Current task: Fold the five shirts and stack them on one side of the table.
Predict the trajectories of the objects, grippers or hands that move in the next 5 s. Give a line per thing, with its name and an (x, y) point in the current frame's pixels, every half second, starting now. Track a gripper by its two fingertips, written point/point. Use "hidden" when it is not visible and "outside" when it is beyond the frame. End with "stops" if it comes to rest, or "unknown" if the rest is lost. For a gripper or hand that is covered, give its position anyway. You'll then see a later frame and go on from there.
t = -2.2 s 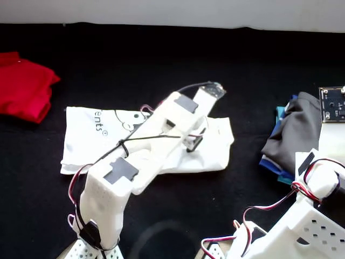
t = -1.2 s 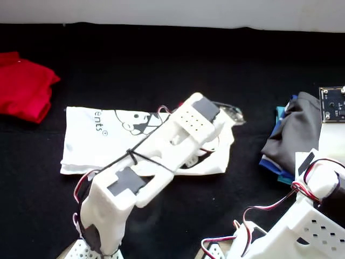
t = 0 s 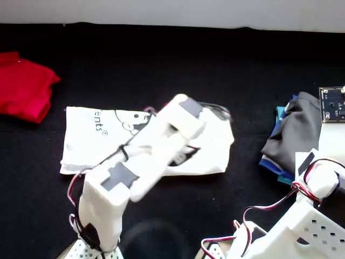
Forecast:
white printed shirt: (147, 142) (147, 142) (147, 142) (146, 144) (146, 144) (144, 144) (144, 144) (152, 142) (169, 141) (186, 139) (187, 144)
left gripper: (169, 162)/(165, 159) (158, 156)/(154, 153) (93, 148)/(88, 147) (85, 167)/(80, 166) (79, 149)/(69, 151) (80, 147)/(67, 150) (75, 145)/(70, 144) (99, 138)/(94, 137) (153, 139)/(148, 137) (206, 139)/(202, 137) (216, 137)/(200, 130)

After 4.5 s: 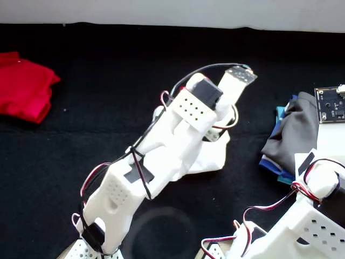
left gripper: (206, 139)/(202, 137) (216, 137)/(200, 130) (201, 133)/(185, 127) (179, 129)/(167, 124) (157, 124)/(148, 122) (95, 97)/(85, 96) (51, 108)/(41, 110) (45, 111)/(34, 114) stops
right gripper: (320, 152)/(328, 152) (320, 152)/(328, 152) (315, 151)/(323, 150) (308, 149)/(316, 149) (302, 148)/(309, 147) (229, 128)/(237, 128) (188, 134)/(195, 133) (192, 152)/(199, 150) (194, 148)/(201, 146) (219, 163)/(226, 162) (202, 149)/(215, 148)

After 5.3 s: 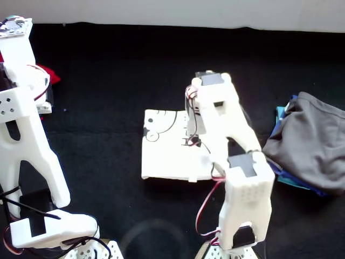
white printed shirt: (186, 144) (185, 144) (188, 131) (189, 125) (189, 125) (189, 125) (189, 125) (191, 121) (216, 111) (266, 106) (312, 113)
right gripper: (197, 148)/(217, 146) (203, 154)/(212, 152) (210, 129)/(215, 125) (209, 120)/(216, 111) (206, 111)/(224, 108) (196, 112)/(215, 125) (194, 125)/(206, 133) (200, 125)/(205, 128) (228, 113)/(233, 115) (280, 102)/(285, 103) (331, 111)/(336, 113)

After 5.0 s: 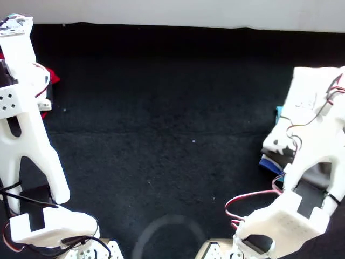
white printed shirt: (312, 113) (311, 121) (310, 129) (309, 135) stops
red printed shirt: (24, 87) (24, 87) (24, 87) (24, 87) (23, 87) (26, 84) (61, 88) (138, 107) (150, 124) stops
left gripper: (43, 111)/(33, 113) (38, 112)/(24, 115) (32, 113)/(16, 117) (32, 113)/(13, 117) (41, 107)/(26, 110) (38, 91)/(34, 92) (75, 66)/(70, 67) (145, 60)/(140, 58) (147, 80)/(127, 77) (71, 72)/(53, 74) (13, 79)/(0, 85)
right gripper: (331, 111)/(336, 113) (327, 122)/(336, 126) (324, 133)/(335, 139) (317, 147)/(330, 152) (305, 162)/(316, 164) (303, 165)/(312, 166) (303, 165)/(312, 166) (303, 165)/(312, 166) (285, 165)/(294, 164) (237, 173)/(245, 170) (196, 186)/(204, 180)

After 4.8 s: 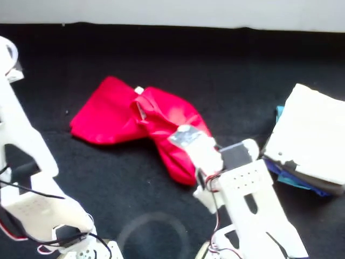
red printed shirt: (148, 124) (148, 124) (148, 124) (148, 124) (156, 118) (180, 115) (196, 101) (171, 86) (171, 103) (170, 120) (170, 120)
left gripper: (13, 79)/(0, 85) outside (6, 119)/(0, 127) (6, 119)/(0, 127) (28, 121)/(15, 128) (66, 128)/(50, 130) (75, 123)/(60, 124) (46, 109)/(30, 113) (95, 127)/(79, 126) (144, 145)/(129, 139) (168, 145)/(153, 137)
right gripper: (204, 186)/(212, 181) (185, 186)/(193, 179) (178, 186)/(191, 177) (177, 176)/(187, 169) (199, 129)/(205, 125) (226, 82)/(231, 80) (224, 34)/(230, 32) (191, 14)/(197, 12) (206, 51)/(212, 48) (222, 87)/(226, 84) (223, 88)/(227, 85)

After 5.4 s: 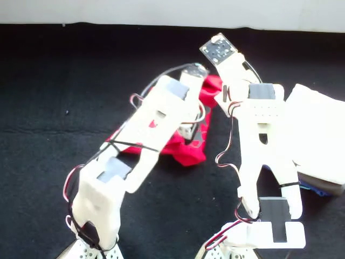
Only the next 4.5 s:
red printed shirt: (170, 120) (170, 120) (171, 120) (169, 118) (163, 102) (157, 85) (147, 107) (147, 133) (147, 135) (149, 125)
left gripper: (187, 145)/(172, 136) (179, 139)/(165, 132) (178, 146)/(165, 139) (164, 123)/(160, 121) (106, 76)/(100, 75) (47, 29)/(40, 29) outside (11, 55)/(4, 56) (40, 69)/(34, 69) (70, 55)/(65, 54)
right gripper: (224, 89)/(229, 85) (224, 89)/(229, 85) (226, 89)/(230, 85) (228, 86)/(232, 82) (266, 73)/(271, 71) (303, 61)/(309, 59) (336, 89)/(341, 87) (318, 87)/(323, 85) (259, 67)/(265, 64) (231, 54)/(236, 51)

